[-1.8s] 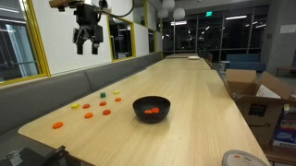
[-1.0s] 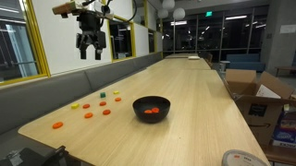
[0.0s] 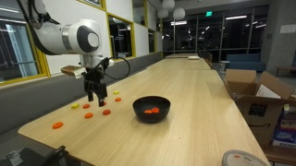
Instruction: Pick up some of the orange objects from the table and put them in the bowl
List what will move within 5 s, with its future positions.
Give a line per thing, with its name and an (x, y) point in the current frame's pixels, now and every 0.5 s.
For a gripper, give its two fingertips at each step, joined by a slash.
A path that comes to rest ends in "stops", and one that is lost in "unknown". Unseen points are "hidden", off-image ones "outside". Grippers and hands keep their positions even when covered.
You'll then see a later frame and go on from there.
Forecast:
dark orange ring: (107, 112) (107, 112) (107, 112) (107, 112) (107, 112) (109, 111) (117, 106) (138, 92) (145, 98) (145, 110) (145, 110)
gripper: (102, 106)/(91, 101) (110, 106)/(101, 101) (112, 111)/(104, 105) (111, 114)/(103, 108) (112, 115)/(104, 110) (111, 114)/(107, 111) (119, 109)/(116, 106) (145, 92)/(142, 89) (150, 94)/(146, 90) (145, 93)/(138, 88) (109, 97)/(100, 93)

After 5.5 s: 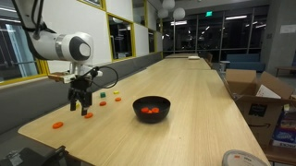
orange ring: (88, 115) (88, 115) (88, 115) (88, 115) (88, 115) (88, 115) (88, 115) (89, 115) (93, 114) (115, 103) (138, 92)
gripper: (85, 115)/(74, 110) (85, 117)/(74, 113) (94, 118)/(83, 114) (97, 117)/(86, 114) (94, 118)/(83, 114) (92, 118)/(82, 114) (95, 117)/(85, 112) (96, 118)/(87, 113) (95, 116)/(91, 114) (112, 107)/(108, 105) (143, 90)/(140, 87)

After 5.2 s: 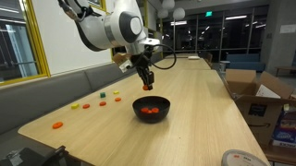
orange ring: (147, 87) (155, 111) stops
gripper: (150, 89)/(147, 86) (155, 91)/(149, 85) (137, 90)/(130, 83) (117, 94)/(111, 88) (110, 98)/(106, 93) (108, 103)/(105, 97) (106, 104)/(103, 98) (104, 104)/(101, 99) (109, 105)/(106, 99) (106, 106)/(103, 101) (106, 106)/(103, 101)

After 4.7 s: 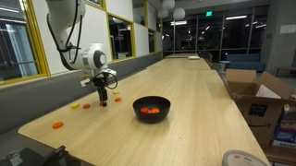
dark orange ring: (103, 104) (103, 104) (103, 104) (103, 104) (104, 101) (117, 96) (136, 93) (148, 92) (149, 93) (150, 107) (150, 107)
gripper: (105, 106)/(102, 101) (107, 105)/(103, 101) (105, 105)/(102, 100) (104, 105)/(101, 101) (104, 104)/(102, 101) (117, 96)/(116, 94) (138, 96)/(137, 93) (149, 94)/(147, 91) (150, 95)/(149, 92) (144, 95)/(142, 89) (126, 88)/(123, 82)

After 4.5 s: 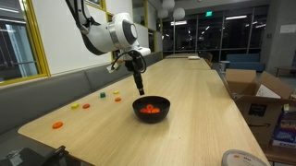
orange ring: (118, 99) (118, 99) (118, 99) (118, 99) (118, 99) (118, 99) (118, 99) (118, 99) (118, 99) (118, 99) (129, 96)
gripper: (143, 95)/(141, 89) (125, 87)/(122, 81) (119, 93)/(116, 87) (123, 98)/(118, 93) (122, 99)/(117, 94) (120, 102)/(116, 97) (120, 102)/(116, 97) (120, 102)/(116, 97) (120, 103)/(116, 99) (119, 101)/(117, 99) (127, 99)/(125, 98)

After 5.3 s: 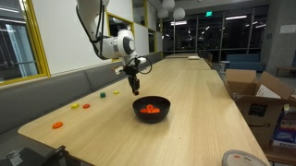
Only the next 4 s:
orange ring: (136, 93) (147, 90) (153, 99) (158, 110) stops
gripper: (137, 95)/(135, 94) (148, 92)/(146, 91) (150, 92)/(148, 91) (149, 92)/(147, 92) (153, 79)/(143, 80) (141, 63)/(124, 64) (121, 59)/(97, 58) (112, 54)/(86, 53) (112, 54)/(86, 53)

